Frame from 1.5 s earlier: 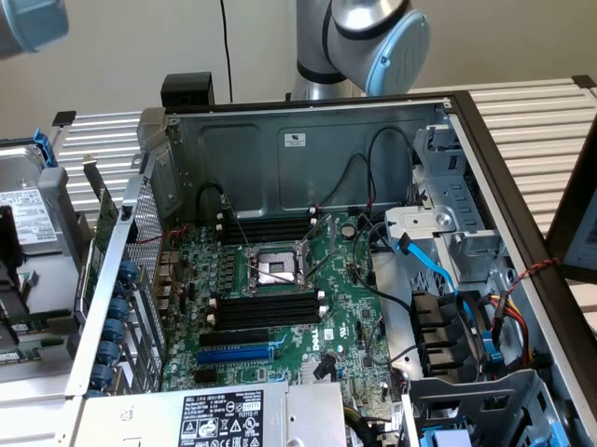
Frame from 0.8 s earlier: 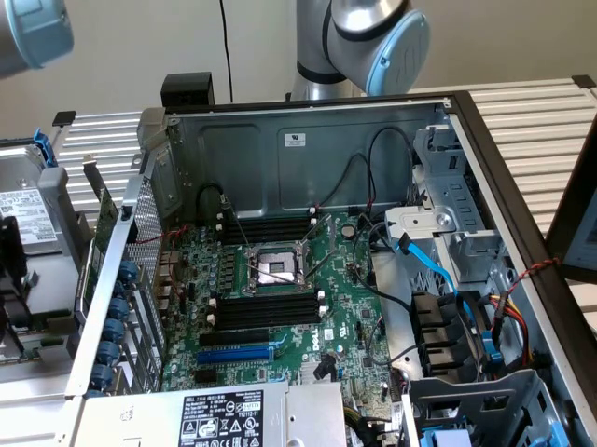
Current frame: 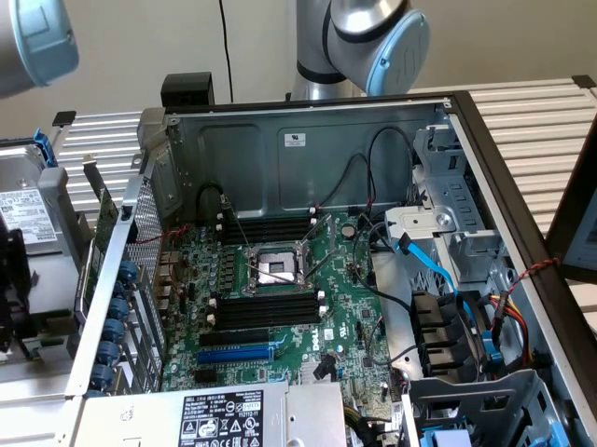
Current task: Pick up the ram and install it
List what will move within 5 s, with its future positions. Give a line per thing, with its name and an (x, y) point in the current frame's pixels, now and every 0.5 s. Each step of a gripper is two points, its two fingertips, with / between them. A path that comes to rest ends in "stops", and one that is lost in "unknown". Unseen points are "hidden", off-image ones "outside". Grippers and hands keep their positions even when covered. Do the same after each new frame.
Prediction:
green RAM stick: (13, 351) (11, 340) (8, 328) (5, 317) (3, 305) (1, 294) (0, 282) (0, 269) (0, 253) (0, 233) (1, 217)
black two-finger gripper: (27, 355)/(31, 345) outside outside outside outside outside outside outside outside outside (0, 214)/(2, 208)

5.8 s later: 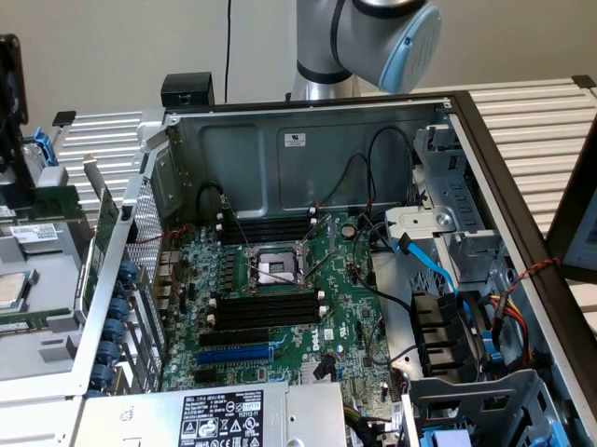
green RAM stick: (11, 207) (32, 205) (54, 203) (79, 201) (103, 199) (126, 196) (148, 189) (169, 183) (191, 176) (209, 170) (224, 163)
black two-finger gripper: (20, 208)/(22, 200) (45, 206)/(47, 198) (70, 204)/(72, 197) (95, 202)/(97, 194) (120, 199)/(122, 192) (144, 196)/(146, 189) (166, 190)/(167, 183) (187, 183)/(189, 176) (209, 177)/(210, 170) (228, 171)/(229, 164) (242, 165)/(243, 158)

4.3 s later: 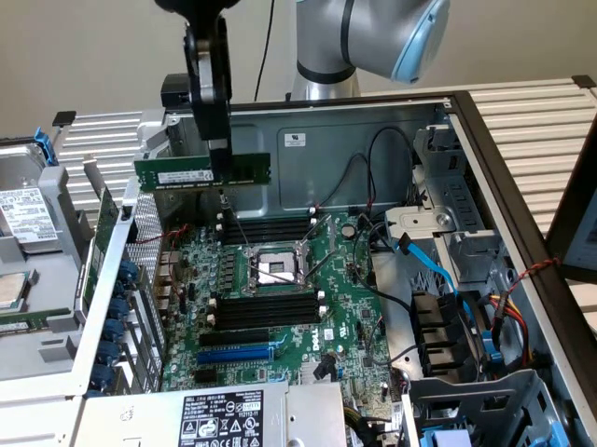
green RAM stick: (203, 172) (218, 166) (232, 160) (247, 153) (255, 151) (257, 150) (260, 149) (262, 150) (262, 153) (262, 156) (262, 160)
black two-finger gripper: (222, 173)/(223, 167) (236, 167)/(237, 161) (251, 161)/(251, 155) (265, 155)/(265, 149) (272, 152)/(272, 146) (275, 151)/(275, 145) (277, 150)/(277, 144) (279, 151)/(279, 145) (279, 154)/(279, 148) (279, 157)/(279, 151) (279, 161)/(279, 155)

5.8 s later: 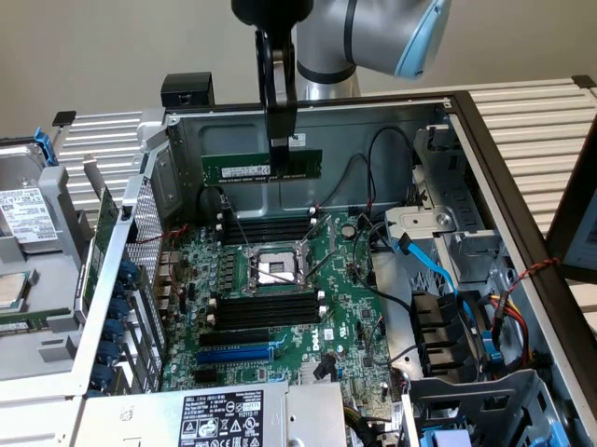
green RAM stick: (262, 168) (262, 169) (262, 179) (263, 202) (263, 217) (263, 224) (264, 229) (265, 234) (265, 239) (266, 245) (266, 252)
black two-finger gripper: (279, 168)/(279, 161) (279, 169)/(279, 163) (279, 180)/(279, 173) (278, 202)/(278, 196) (278, 218)/(278, 212) (278, 225)/(278, 219) (279, 230)/(279, 223) (279, 235)/(279, 228) (279, 240)/(279, 234) (280, 246)/(280, 239) (280, 253)/(280, 247)

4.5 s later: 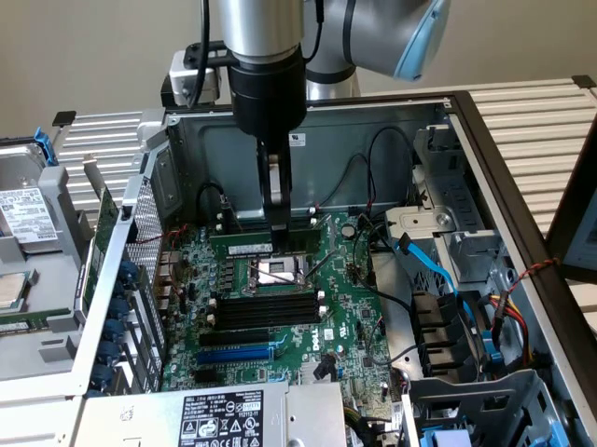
green RAM stick: (266, 245) (266, 252) (267, 260) (267, 267) (267, 273) (268, 278) (268, 283) (268, 286) stops
black two-finger gripper: (280, 246)/(280, 239) (280, 253)/(280, 247) (281, 260)/(281, 254) (281, 268)/(281, 261) (281, 273)/(281, 266) (281, 278)/(281, 272) (282, 284)/(282, 278) (282, 287)/(282, 280) stops

